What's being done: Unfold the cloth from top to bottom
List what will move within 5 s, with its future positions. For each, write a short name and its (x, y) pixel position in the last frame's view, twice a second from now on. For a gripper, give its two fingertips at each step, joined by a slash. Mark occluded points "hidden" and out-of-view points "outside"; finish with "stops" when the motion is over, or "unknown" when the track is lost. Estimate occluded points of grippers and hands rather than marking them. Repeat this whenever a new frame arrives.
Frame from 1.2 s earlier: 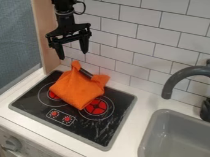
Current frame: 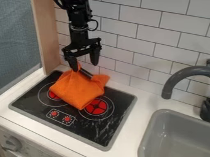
orange cloth: (79, 86) (79, 86) (79, 86) (79, 86) (80, 84) (77, 86) (72, 91) (68, 96) (66, 98) stops
black robot gripper: (76, 71)/(95, 65) (78, 76)/(95, 72) (82, 77)/(95, 74) (87, 72)/(94, 70) (87, 67)/(90, 65) (68, 76)/(72, 74) (42, 93)/(47, 91) (26, 109)/(30, 106) (15, 118)/(26, 114) (11, 108)/(32, 103) (12, 93)/(39, 86)

